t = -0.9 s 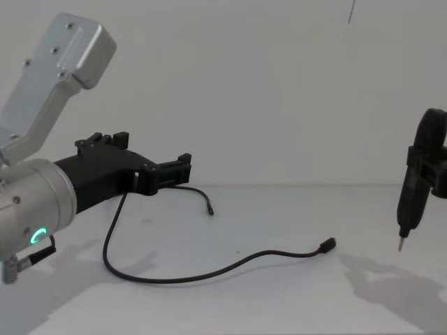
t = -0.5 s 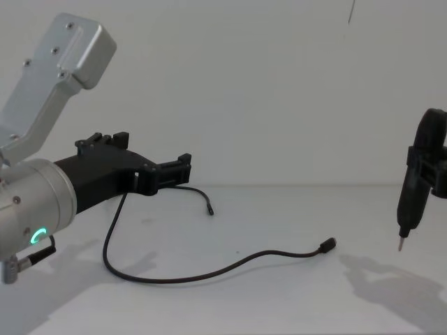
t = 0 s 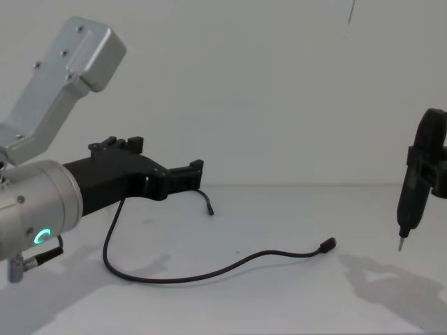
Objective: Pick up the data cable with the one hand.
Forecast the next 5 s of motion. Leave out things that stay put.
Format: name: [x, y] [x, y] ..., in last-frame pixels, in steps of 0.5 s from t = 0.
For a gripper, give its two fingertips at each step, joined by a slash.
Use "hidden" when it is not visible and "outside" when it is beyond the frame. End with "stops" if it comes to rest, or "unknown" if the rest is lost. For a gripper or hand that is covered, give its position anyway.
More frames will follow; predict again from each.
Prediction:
black data cable: [191, 244] [191, 244] [191, 244] [191, 244] [191, 244] [191, 244] [191, 244] [191, 244] [191, 245] [194, 240] [191, 232]
left gripper: [138, 142]/[198, 165] [177, 161]/[231, 188] [221, 188]/[269, 221] [258, 226]/[296, 262] [265, 238]/[300, 273] [262, 238]/[297, 272] [256, 240]/[293, 271] [262, 246]/[286, 267] [267, 253]/[275, 261] [269, 244]/[273, 250] [258, 229]/[262, 235]

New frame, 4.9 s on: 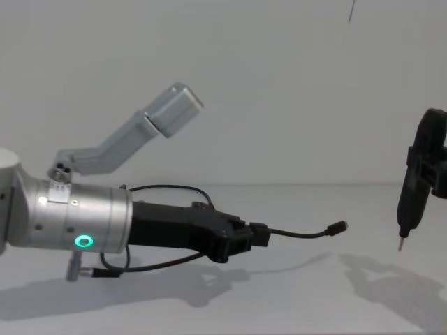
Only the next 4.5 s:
black data cable: [194, 233] [180, 230] [173, 229] [167, 228] stops
black voltage tester pen: [421, 172] [421, 172] [419, 163] [415, 153] [407, 143] [401, 138] [393, 139] [384, 141] [376, 140] [374, 138]
left gripper: [263, 231]/[266, 237] [242, 223]/[244, 230] [235, 220]/[238, 227] [230, 218]/[232, 225] stops
right gripper: [412, 156]/[429, 153] [412, 156]/[429, 153] [411, 146]/[427, 144] [409, 135]/[424, 133] [403, 122]/[417, 122] [398, 116]/[411, 116] [391, 116]/[403, 116] [382, 119]/[394, 119] [374, 118]/[386, 118] [372, 116]/[384, 117]

